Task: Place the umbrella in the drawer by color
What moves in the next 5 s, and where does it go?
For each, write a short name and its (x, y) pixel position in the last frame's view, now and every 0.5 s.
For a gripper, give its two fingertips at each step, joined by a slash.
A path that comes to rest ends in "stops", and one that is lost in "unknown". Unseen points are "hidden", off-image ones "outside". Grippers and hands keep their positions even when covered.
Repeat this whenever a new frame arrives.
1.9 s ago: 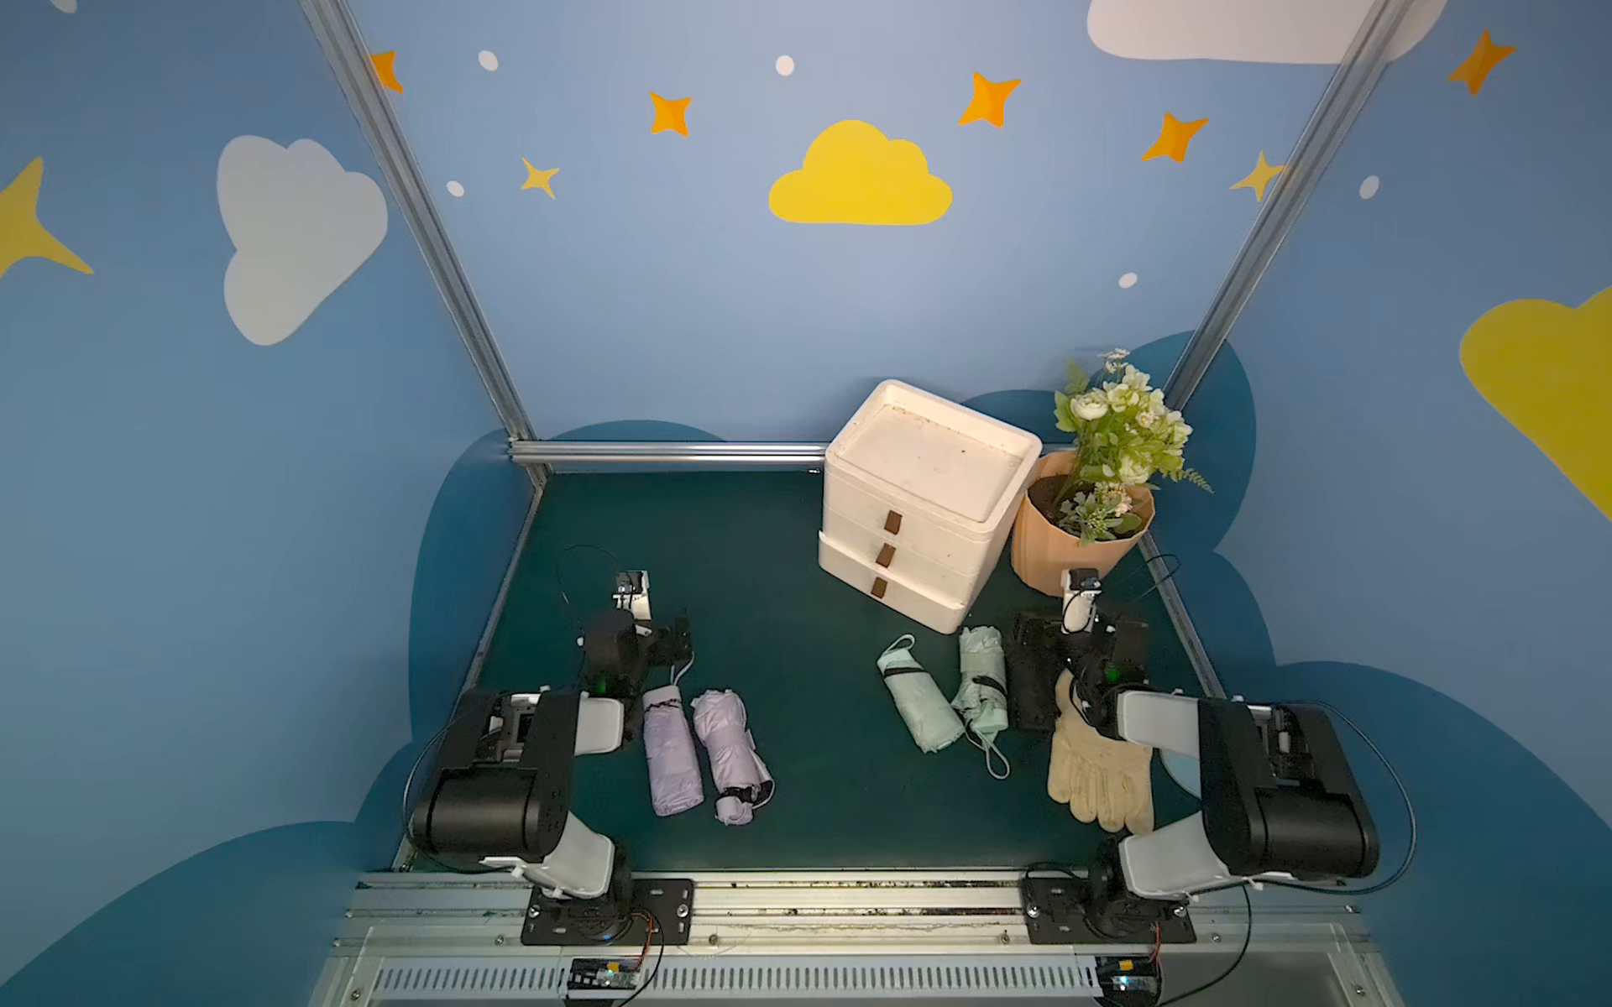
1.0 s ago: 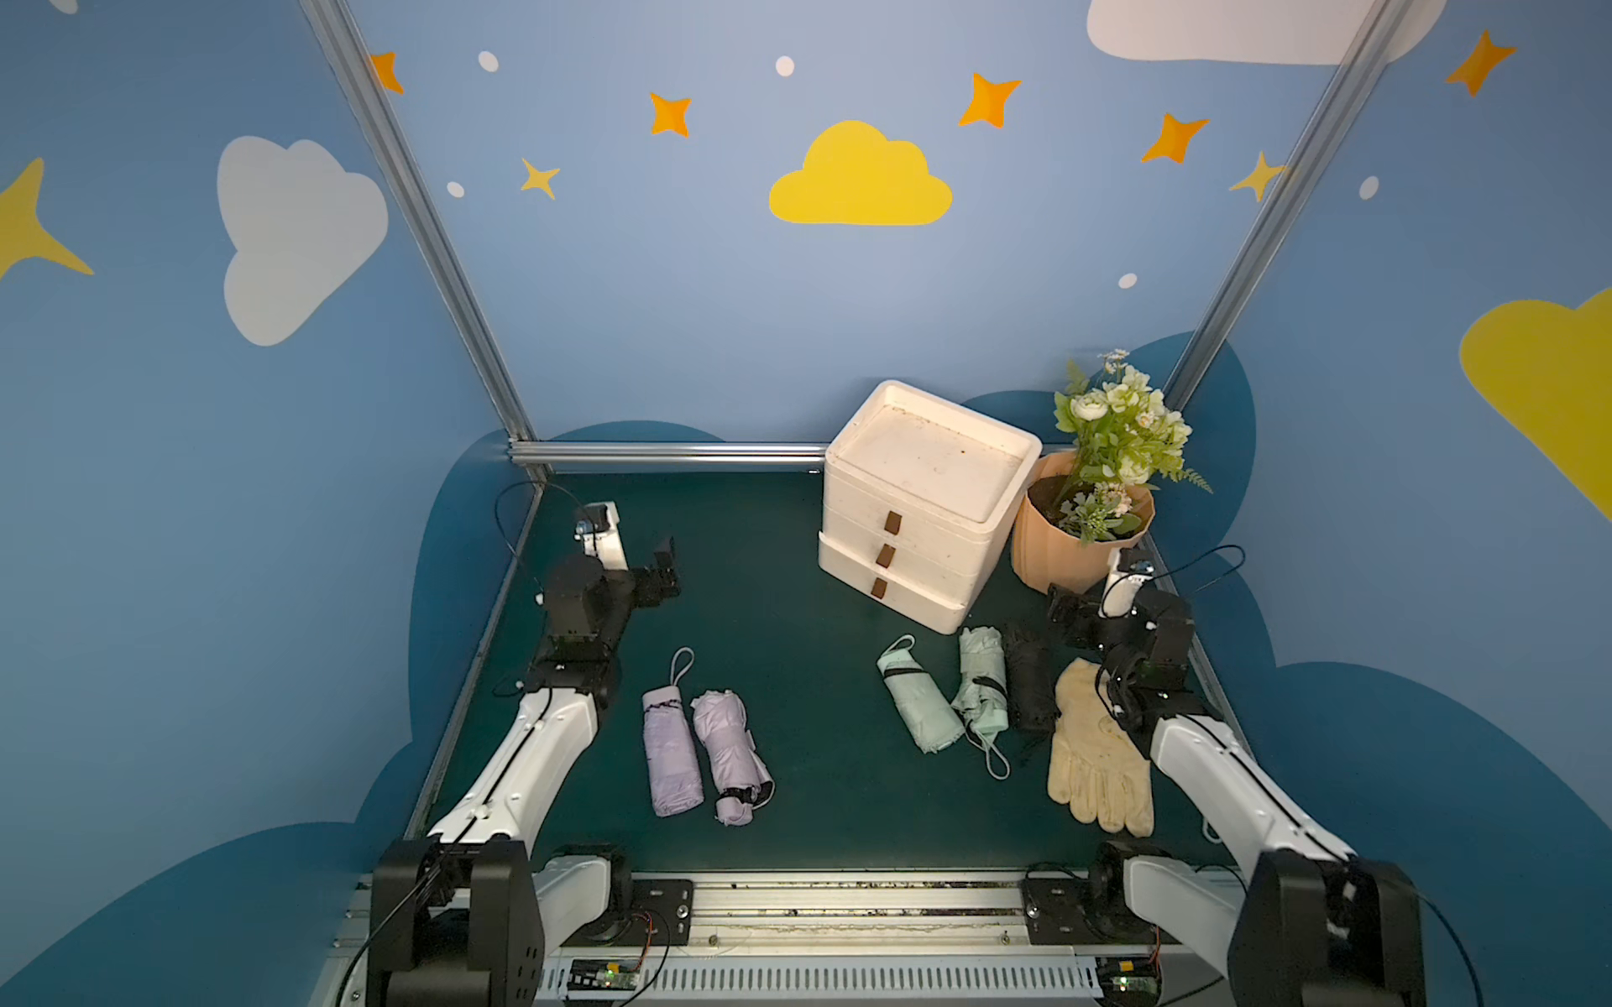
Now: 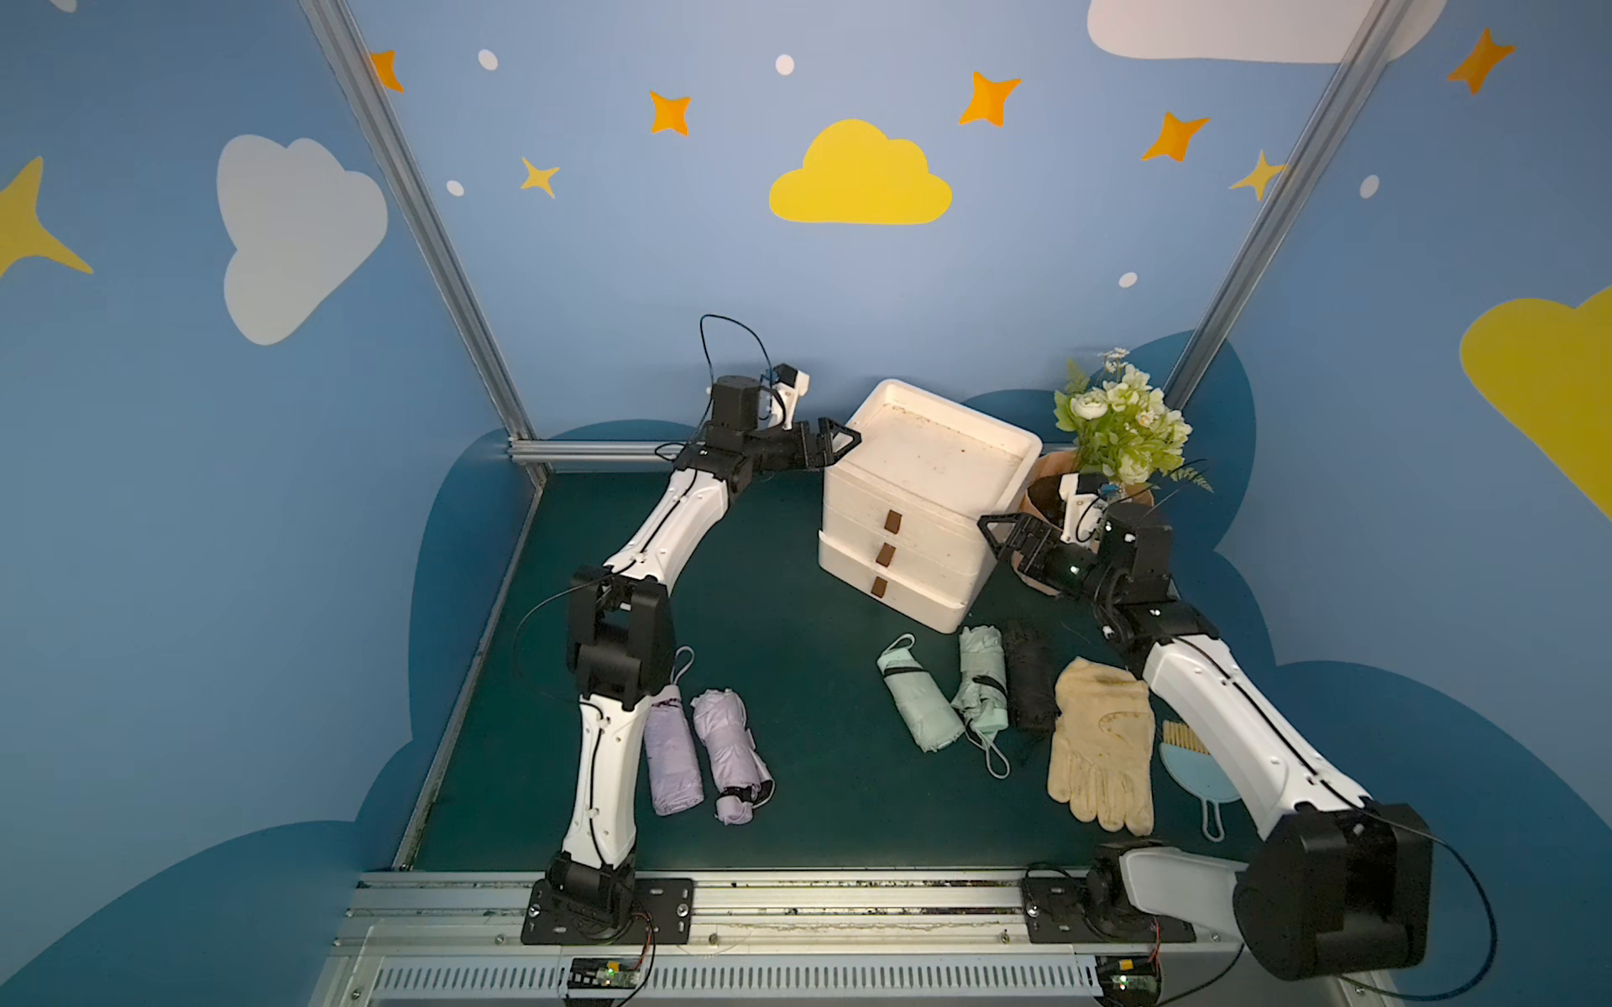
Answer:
white drawer cabinet: (922, 503) (921, 504) (914, 506) (853, 506) (806, 509) stops
left gripper: (859, 436)/(859, 441) (871, 434)/(871, 439) (859, 453)/(859, 458) (804, 493)/(804, 498) (777, 519)/(777, 524) (793, 529)/(793, 534) (793, 498)/(793, 505) (826, 466)/(826, 473) (834, 476)/(834, 483) stops
right gripper: (980, 519)/(982, 526) (966, 501)/(969, 508) (955, 493)/(955, 501) (893, 477)/(893, 485) (847, 461)/(850, 468) (895, 467)/(897, 475) (869, 524)/(872, 531) (846, 546)/(851, 556) (839, 526)/(844, 539) stops

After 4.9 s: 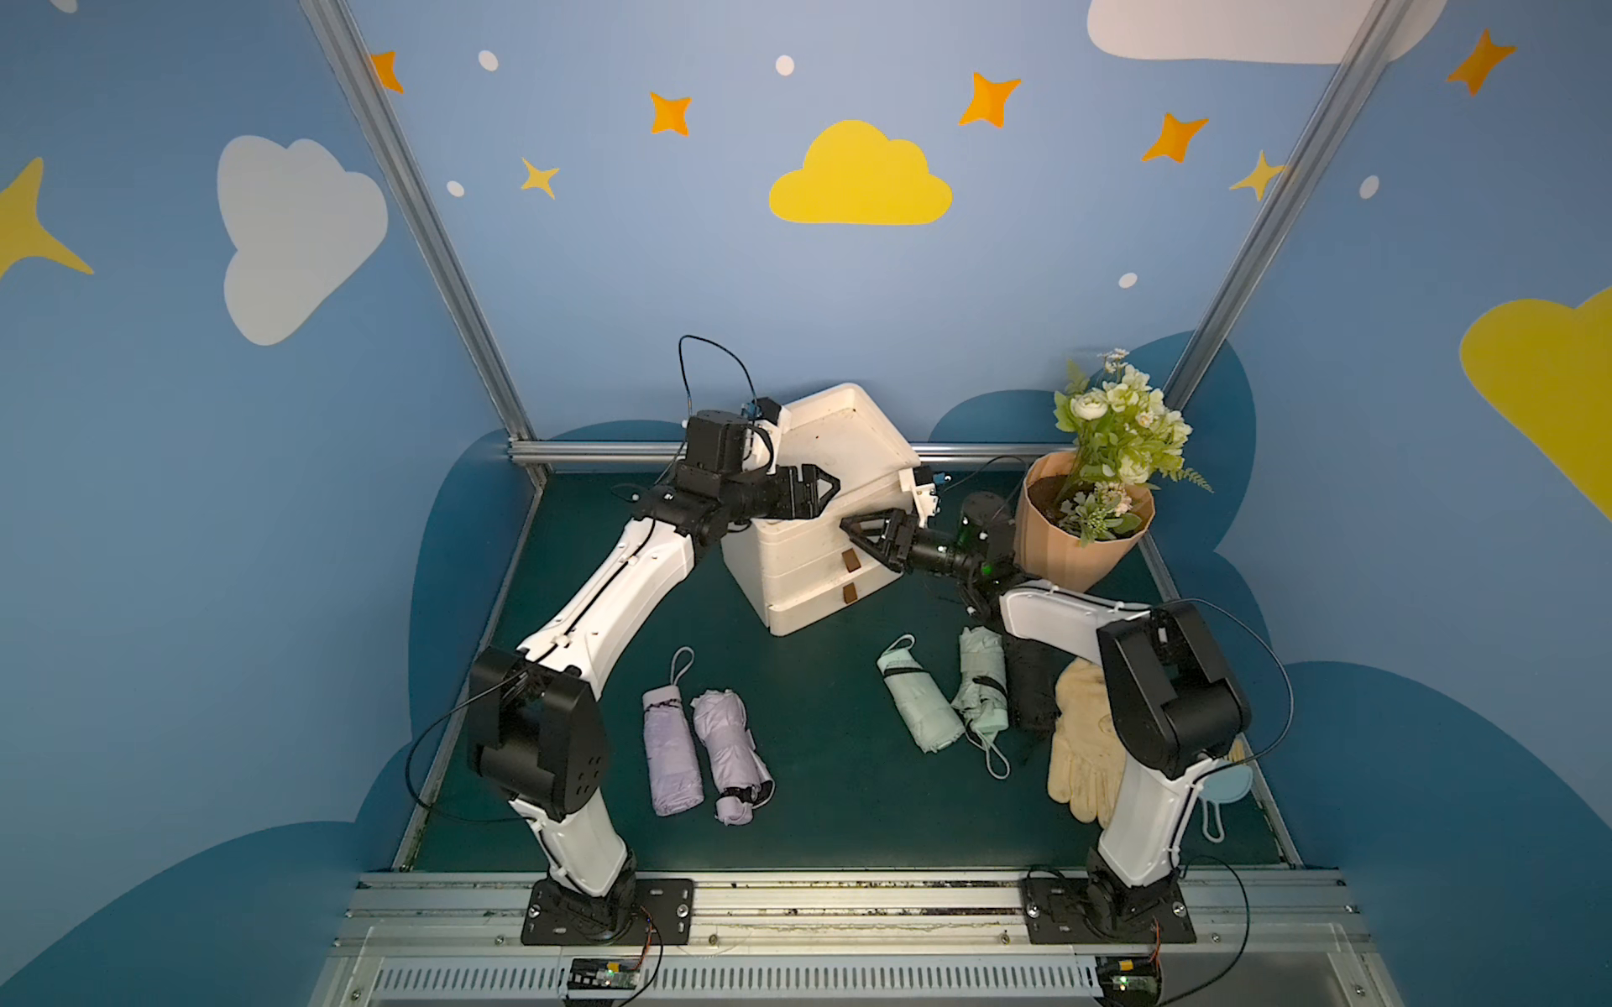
left gripper: (839, 481)/(839, 488) (839, 481)/(839, 488) (839, 481)/(839, 488) (830, 476)/(830, 483) (826, 473)/(826, 481) (826, 473)/(826, 481) (810, 473)/(810, 481) (753, 582)/(753, 614) (729, 603)/(732, 646) stops
right gripper: (841, 519)/(844, 529) (845, 519)/(848, 525) (851, 524)/(854, 529) (866, 535)/(868, 540) (890, 562)/(893, 567) (906, 575)/(912, 584) (938, 581)/(950, 599) (936, 680)/(955, 708) (908, 707)/(928, 744) stops

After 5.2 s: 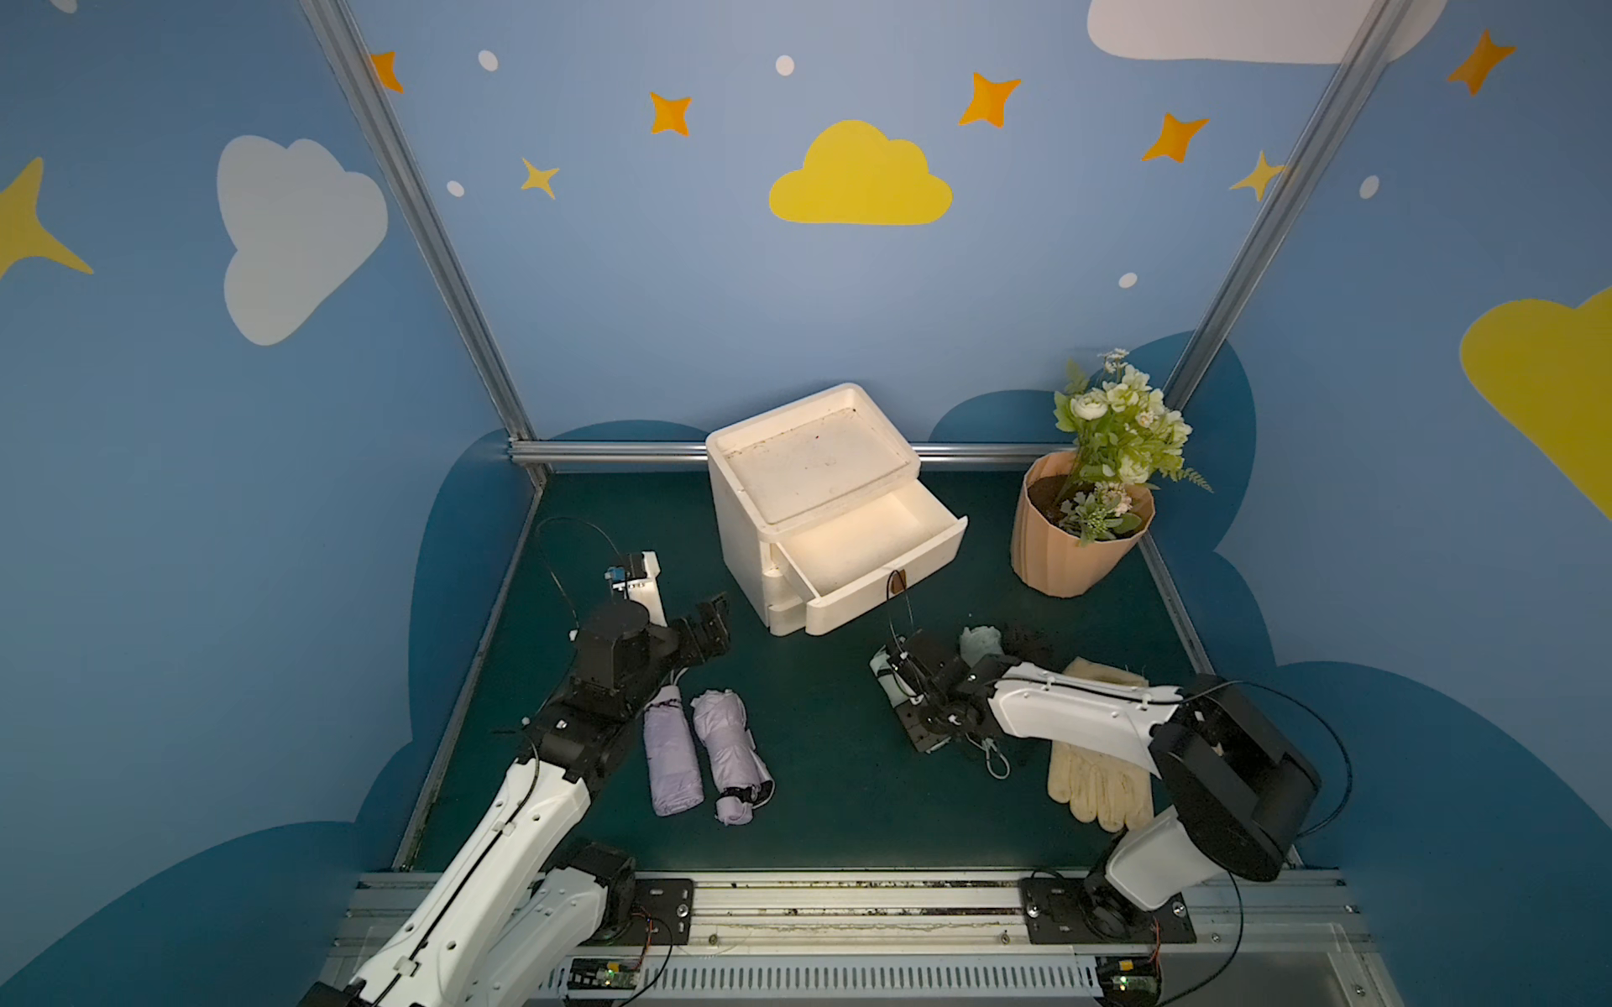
sleeved mint green umbrella: (914, 700) (925, 695) (943, 661) (944, 616) (944, 602) (931, 578) (881, 528) (881, 515) (879, 539) stops
left gripper: (720, 594)/(728, 639) (749, 581)/(743, 631) (837, 588)/(813, 641) (923, 586)/(895, 634) (944, 583)/(922, 625) (945, 570)/(927, 605) (891, 527)/(869, 551) (891, 508)/(898, 529) (892, 531)/(907, 549) (894, 534)/(907, 551) (887, 511)/(904, 531)
right gripper: (902, 712)/(924, 750) (924, 730)/(949, 764) (929, 699)/(959, 739) (923, 655)/(946, 697) (925, 645)/(944, 690) (933, 635)/(949, 687) (956, 630)/(976, 696) stops

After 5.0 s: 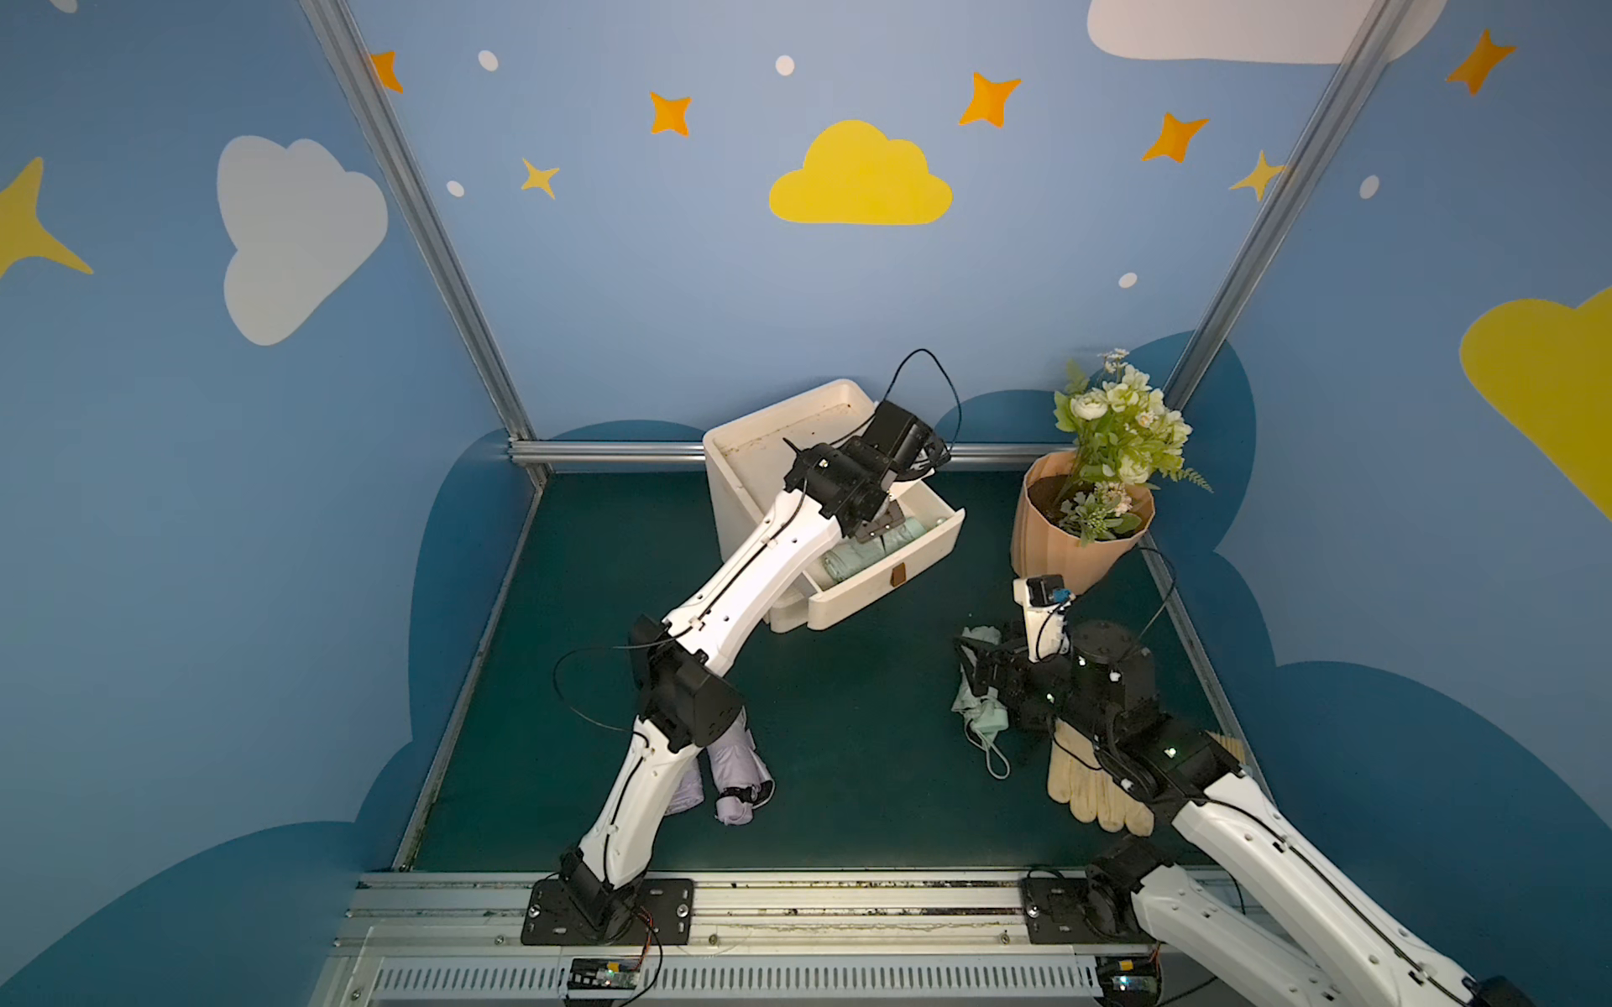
ruffled mint green umbrella: (982, 687) (982, 687) (982, 687) (979, 684) (976, 677) (977, 660) (970, 636) (953, 620) (935, 604) (928, 601) (908, 579)
left gripper: (887, 511)/(904, 531) (887, 476)/(900, 498) (849, 534)/(834, 577) (807, 562)/(788, 622) (797, 565)/(779, 629) (810, 563)/(791, 626) (845, 568)/(823, 625) (892, 583)/(865, 632) (939, 599)/(908, 640) (951, 604)/(927, 634) (925, 585)/(907, 610)
right gripper: (957, 637)/(975, 692) (1008, 608)/(1017, 659) (977, 639)/(977, 680) (956, 655)/(961, 695) (950, 660)/(957, 701) (957, 657)/(972, 698) (952, 655)/(977, 693) (938, 649)/(963, 688) (924, 644)/(949, 684) stops

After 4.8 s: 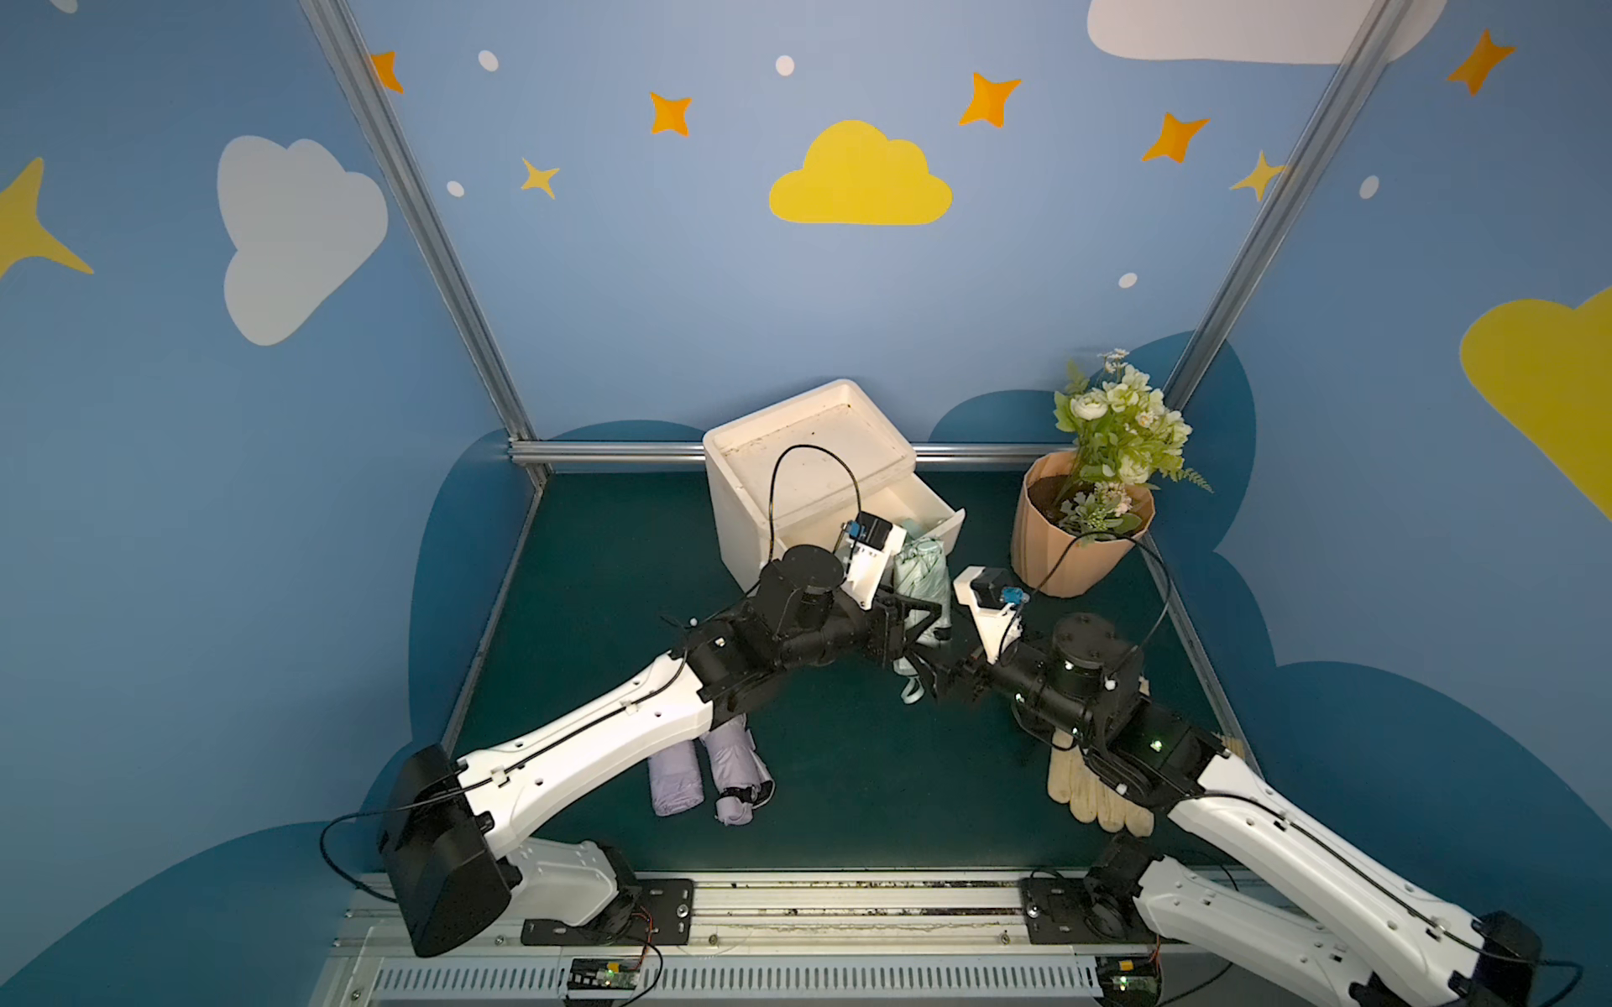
ruffled mint green umbrella: (922, 599) (887, 548) (865, 511) (881, 503) (885, 509) (877, 522) stops
left gripper: (942, 607)/(922, 632) (898, 552)/(886, 578) (875, 508)/(872, 532) (890, 500)/(898, 519) (894, 505)/(907, 523) (890, 517)/(903, 534) (889, 512)/(904, 532) (889, 504)/(908, 527) (883, 506)/(900, 525) (873, 511)/(885, 528) (877, 480)/(882, 498)
right gripper: (904, 644)/(937, 700) (930, 627)/(957, 684) (945, 621)/(969, 676) (945, 627)/(969, 679) (948, 629)/(971, 680) (951, 629)/(974, 680) (955, 629)/(976, 680) (957, 629)/(977, 679) (958, 629)/(978, 676) (964, 627)/(982, 673) (952, 618)/(970, 652)

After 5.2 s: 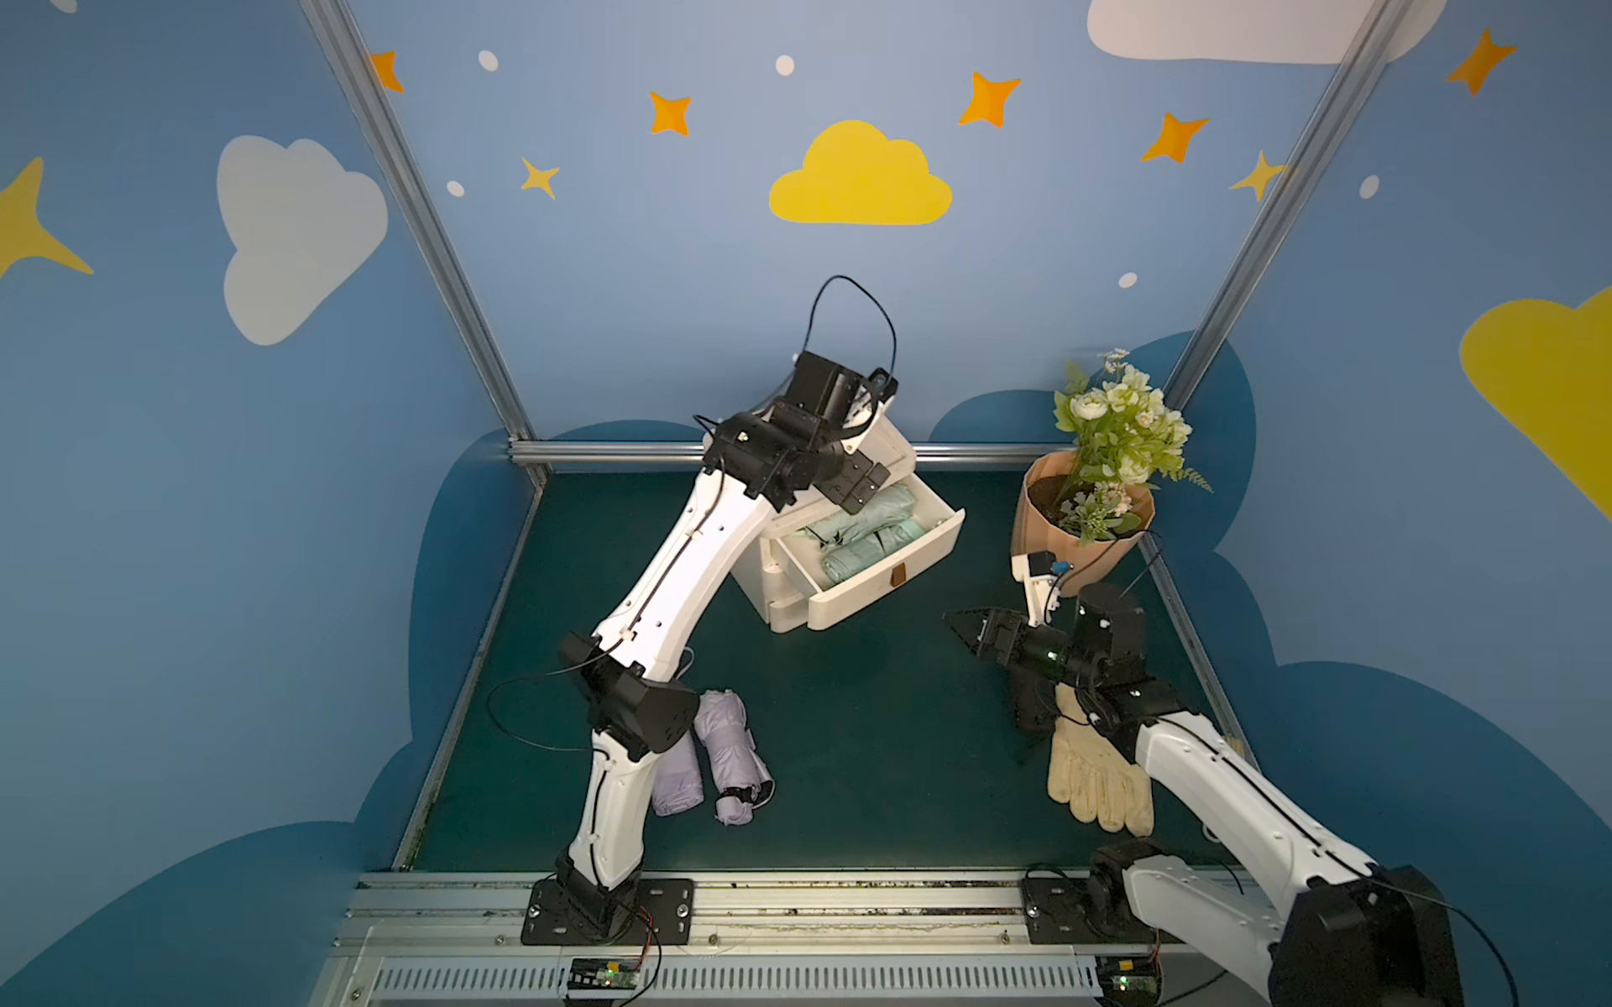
left gripper: (879, 468)/(882, 486) (756, 405)/(751, 433) (738, 405)/(738, 415) (768, 423)/(768, 428) stops
right gripper: (947, 614)/(965, 644) (924, 594)/(932, 607) (917, 582)/(922, 589) (892, 571)/(894, 576) (874, 550)/(877, 555) (859, 524)/(861, 529) (859, 519)/(861, 524) (876, 534)/(879, 540) (855, 550)/(862, 565) stops

